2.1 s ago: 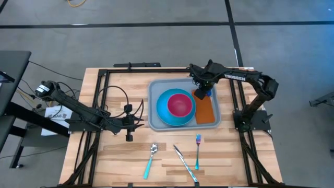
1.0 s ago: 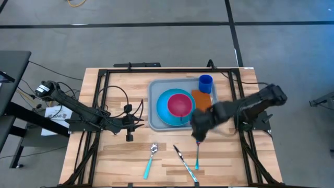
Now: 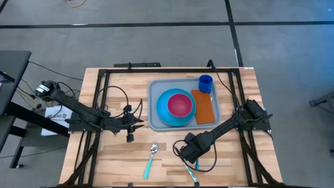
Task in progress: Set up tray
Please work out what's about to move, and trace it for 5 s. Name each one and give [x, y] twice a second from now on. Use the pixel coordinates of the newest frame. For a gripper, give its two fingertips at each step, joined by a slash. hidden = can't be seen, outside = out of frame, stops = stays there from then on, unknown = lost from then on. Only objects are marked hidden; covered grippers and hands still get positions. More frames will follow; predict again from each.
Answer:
iridescent fork: [198, 151] [198, 151] [198, 151] [198, 151] [199, 152] hidden hidden hidden hidden hidden [201, 109]
robot's left gripper: [144, 122]/[144, 125] [144, 123]/[144, 126] [147, 128]/[146, 131] [153, 127]/[152, 130] stops
robot's right gripper: [196, 151]/[200, 146] [194, 149]/[199, 146] [194, 151]/[200, 148] [196, 149]/[198, 148] [197, 150]/[197, 150] [200, 143]/[200, 143] [202, 115]/[202, 115] [202, 109]/[202, 109] [201, 104]/[201, 104] [199, 107]/[200, 106] [197, 105]/[201, 104]

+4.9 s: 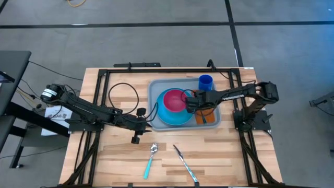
robot's left gripper: [152, 128]/[152, 131] [152, 128]/[152, 131] [152, 128]/[152, 131] [151, 135]/[150, 138] [149, 145]/[149, 148] [154, 145]/[155, 147] [153, 145]/[154, 147] [153, 145]/[153, 147] [152, 145]/[153, 147] [151, 141]/[152, 144] [154, 143]/[154, 145]
robot's right gripper: [198, 105]/[201, 105] [188, 117]/[191, 116] [182, 159]/[184, 157] [183, 158]/[186, 155] [184, 151]/[185, 147] [183, 147]/[184, 143] stops

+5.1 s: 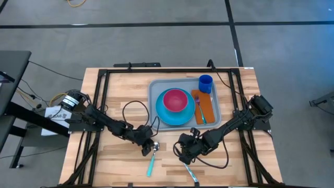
spoon with teal handle: [153, 159] [153, 159] [152, 159] [151, 157] [156, 149] [157, 147] [158, 147] [159, 146] [169, 138] [191, 124] [205, 115]
robot's left gripper: [154, 143]/[155, 145] [156, 143]/[156, 145] [158, 144]/[159, 146] [159, 145]/[159, 145] [162, 134]/[162, 134] [161, 135]/[161, 135] [161, 137]/[161, 137] stops
robot's right gripper: [181, 148]/[183, 144] [181, 148]/[183, 144] [181, 148]/[183, 144] [180, 148]/[182, 144] [171, 138]/[173, 134] [162, 138]/[163, 134] [158, 142]/[159, 138] [159, 140]/[159, 140] [161, 141]/[161, 141] [181, 133]/[181, 133] [209, 109]/[209, 109]

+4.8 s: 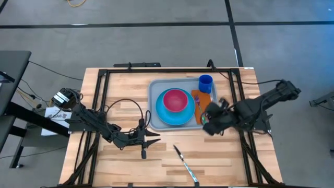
spoon with teal handle: [204, 116] [206, 114] [207, 111] [209, 110] [209, 107] stops
robot's right gripper: [205, 116]/[205, 115] [207, 105]/[207, 105] [206, 101]/[206, 101] [202, 101]/[203, 101] [203, 97]/[204, 97] [203, 97]/[205, 96] [205, 103]/[206, 102] [192, 136]/[192, 134] [185, 162]/[186, 160] [187, 162]/[189, 160] [186, 165]/[187, 162]

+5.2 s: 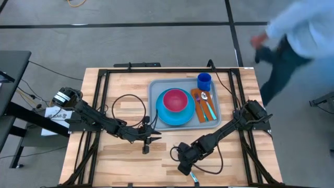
knife with blue patterned handle: [186, 164] [186, 164] [187, 164] [188, 164] [191, 164] [192, 164] [192, 164] [193, 164] [194, 164] hidden hidden
robot's right gripper: [185, 165]/[186, 162] [184, 164]/[185, 162] [183, 166]/[184, 164] [187, 167]/[188, 165] [192, 163]/[193, 161] [189, 163]/[191, 161] [190, 163]/[191, 161] [190, 166]/[191, 164] [190, 164]/[191, 163] [191, 162]/[191, 162] [206, 122]/[206, 122]

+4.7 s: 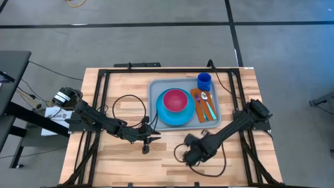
knife with blue patterned handle: hidden hidden hidden [196, 142] [198, 140] [199, 138] [201, 134] [204, 127] [208, 120] [207, 115] [206, 110]
robot's right gripper: [195, 149]/[195, 149] [202, 120]/[202, 120] [195, 141]/[197, 138] [194, 142]/[198, 136] [192, 141]/[196, 135] [194, 139]/[196, 136] [198, 135]/[198, 135] [200, 136]/[200, 136] [204, 117]/[204, 117] [205, 108]/[205, 108] [204, 105]/[204, 105]

